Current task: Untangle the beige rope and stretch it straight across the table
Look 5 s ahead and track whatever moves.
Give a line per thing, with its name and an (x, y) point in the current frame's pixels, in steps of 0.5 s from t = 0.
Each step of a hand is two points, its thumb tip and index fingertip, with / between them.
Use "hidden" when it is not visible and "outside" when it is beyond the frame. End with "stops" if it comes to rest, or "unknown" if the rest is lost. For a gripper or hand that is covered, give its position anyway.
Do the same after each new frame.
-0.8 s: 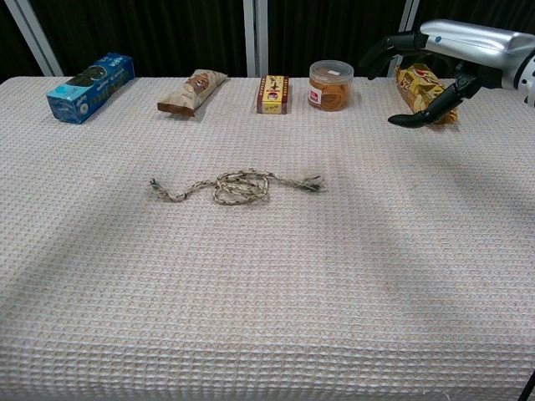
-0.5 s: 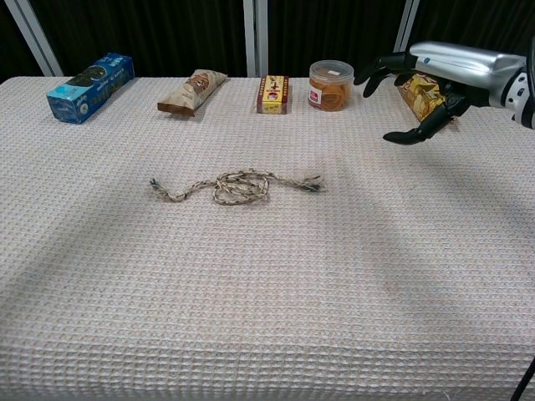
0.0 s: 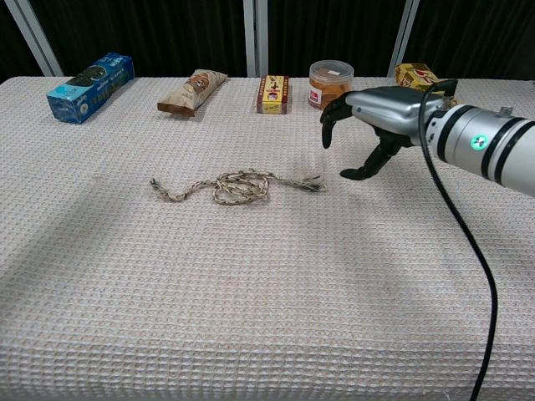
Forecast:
beige braided rope: (238, 186) (238, 186) (238, 185) (244, 179) (251, 174) (260, 173) (261, 174) (261, 174) (262, 173) (261, 172) (264, 156)
left robot hand: outside outside outside outside (81, 159)/(104, 115) (186, 163)/(189, 146) (210, 185)/(201, 175) (197, 195)/(188, 184) (188, 194)/(183, 186) (180, 180)/(177, 175) (115, 138)/(113, 132)
right robot hand: (340, 174)/(326, 147) (300, 189)/(294, 171) (298, 181)/(298, 175) (318, 149)/(318, 143) (339, 123)/(339, 117) (363, 120)/(363, 115) (363, 125)/(364, 120) (363, 128)/(364, 123) (362, 131)/(363, 126) (363, 129)/(364, 124) (410, 104)/(410, 99)

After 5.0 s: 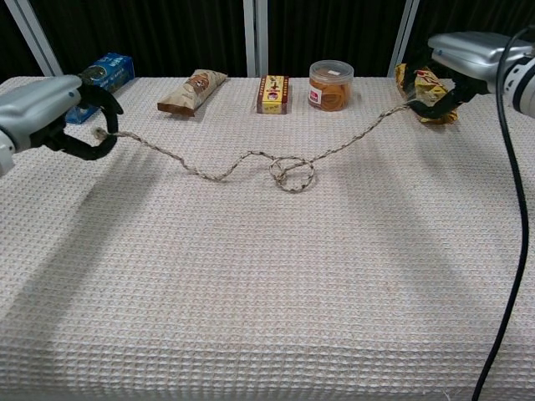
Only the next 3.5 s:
beige braided rope: (264, 156) (263, 155) (261, 166) (256, 171) (249, 171) (247, 175) (253, 178) (255, 179)
left robot hand: (115, 138)/(113, 132) (47, 154)/(45, 148) (27, 165)/(25, 159) (10, 171)/(8, 166) (0, 171)/(0, 166) (0, 189)/(0, 182) outside outside
right robot hand: (410, 104)/(410, 99) (462, 124)/(463, 119) (484, 135)/(485, 130) (501, 142)/(501, 136) (504, 147)/(505, 142) (499, 160)/(499, 155) (507, 164)/(498, 127) outside

